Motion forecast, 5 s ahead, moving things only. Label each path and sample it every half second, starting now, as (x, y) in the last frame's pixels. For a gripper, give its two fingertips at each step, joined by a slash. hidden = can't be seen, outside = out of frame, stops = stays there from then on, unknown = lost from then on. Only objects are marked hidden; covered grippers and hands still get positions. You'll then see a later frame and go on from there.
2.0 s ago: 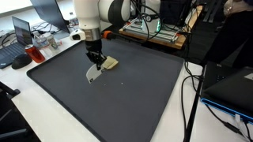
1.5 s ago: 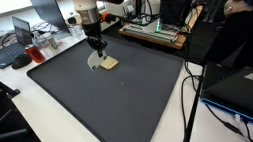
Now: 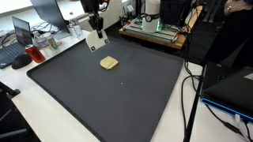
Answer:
white dough scraper: (97, 40) (98, 42) (96, 46) (92, 47) (92, 47) (92, 48) (93, 49) (95, 48) (98, 47) (101, 48) (105, 49)
gripper: (100, 38)/(101, 38) (100, 39)/(101, 39) (99, 44)/(99, 44) (96, 45)/(96, 45) (95, 46)/(95, 46) (96, 47)/(96, 47) (96, 47)/(96, 47) (99, 47)/(99, 47) (101, 44)/(101, 44) (104, 44)/(105, 44) (108, 46)/(109, 46)

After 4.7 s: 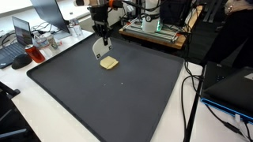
white dough scraper: (102, 48) (106, 50) (110, 53) (114, 55) (117, 57) (122, 63) (123, 66) (122, 67) (118, 66) (117, 65) (110, 56)
gripper: (105, 45)/(106, 45) (109, 46)/(110, 46) (114, 50)/(115, 50) (118, 52)/(118, 52) (120, 52)/(121, 52) (124, 59)/(125, 59) (125, 61)/(126, 62) (124, 62)/(125, 62) (120, 62)/(121, 62) (120, 61)/(120, 61) (114, 54)/(114, 54)

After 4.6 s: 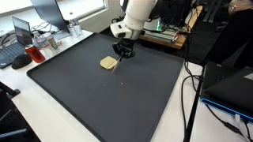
white dough scraper: (117, 64) (108, 54) (102, 44) (96, 35) (100, 33) (102, 34) (106, 37) (106, 38) (106, 44) (107, 50) (107, 54)
gripper: (120, 60)/(120, 60) (112, 51)/(112, 52) (101, 40)/(101, 40) (100, 34)/(101, 34) (104, 32)/(104, 32) (106, 33)/(106, 33) (109, 36)/(110, 36) (109, 36)/(110, 36) (109, 43)/(109, 44) (110, 49)/(111, 49) (110, 53)/(111, 53)

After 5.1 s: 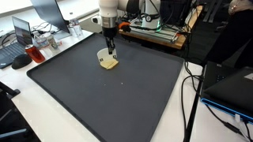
gripper: (110, 53)/(110, 54) (110, 55)/(110, 56) (110, 56)/(110, 56) (110, 56)/(110, 56) (110, 56)/(110, 56) (108, 56)/(108, 56) (110, 55)/(110, 55) (113, 54)/(113, 54) (112, 54)/(112, 55) (106, 56)/(106, 57) (106, 56)/(107, 56)

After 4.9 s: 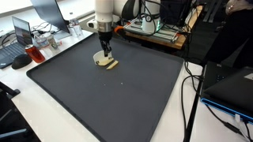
white dough scraper: (103, 58) (108, 55) (112, 54) (110, 55) (104, 57) (98, 58) (92, 60) (89, 61) (89, 58) (95, 52) (101, 47)
pale yellow dough slab: (106, 60) (110, 59) (113, 57) (112, 58) (110, 59) (109, 60) stops
gripper: (106, 56)/(106, 56) (112, 54)/(112, 54) (116, 51)/(116, 52) (114, 53)/(115, 53) (108, 55)/(108, 56) (101, 58)/(101, 58) (95, 60)/(95, 60) (92, 60)/(92, 60) (91, 57)/(92, 58) (99, 52)/(100, 53) (104, 46)/(104, 46)

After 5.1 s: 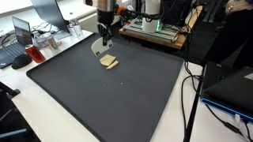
white dough scraper: (102, 46) (100, 41) (97, 36) (95, 35) (97, 37) (99, 39) (101, 40) (102, 45) (101, 47) (94, 46) (96, 47)
gripper: (104, 45)/(104, 45) (103, 37)/(103, 38) (99, 35)/(99, 35) (96, 35)/(96, 35) (98, 36)/(98, 36) (100, 38)/(100, 38) (102, 39)/(102, 40) (104, 45)/(104, 45) (104, 47)/(104, 48) (96, 45)/(96, 45) (98, 46)/(98, 46)

